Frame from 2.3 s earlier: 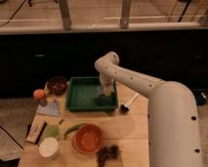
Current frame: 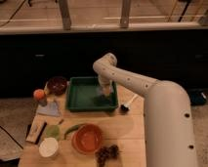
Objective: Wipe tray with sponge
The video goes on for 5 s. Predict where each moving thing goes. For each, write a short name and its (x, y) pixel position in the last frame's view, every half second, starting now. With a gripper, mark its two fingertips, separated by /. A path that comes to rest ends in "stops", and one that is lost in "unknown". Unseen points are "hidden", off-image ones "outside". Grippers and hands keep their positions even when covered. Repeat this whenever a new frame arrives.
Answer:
blue-gray sponge: (104, 91) (104, 91) (104, 91) (103, 95) (103, 96) (104, 96) (102, 93) (97, 97) (98, 99) (103, 96) (99, 93)
robot's right gripper: (104, 92)/(103, 91) (103, 92)/(103, 91) (103, 92)/(102, 91) (101, 95)/(101, 94) (101, 98)/(100, 97) (103, 96)/(103, 96) (101, 93)/(101, 92) (94, 97)/(93, 96) (96, 100)/(96, 99) (103, 96)/(102, 95) (99, 93)/(98, 92)

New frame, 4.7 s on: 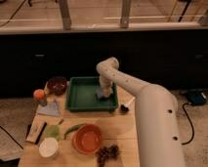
blue-gray sponge: (104, 93) (96, 93) (99, 94) (102, 95) (106, 96) (100, 98) (95, 99) (101, 102) (107, 100) (105, 97) (99, 98)
robot's right gripper: (103, 94)/(103, 93) (94, 94)/(94, 93) (92, 100)/(92, 99) (102, 102)/(102, 101) (105, 96)/(105, 95) (99, 96)/(98, 96) (95, 101)/(94, 100) (101, 103)/(101, 102) (108, 101)/(107, 100) (106, 98)/(105, 97) (98, 98)/(98, 97)

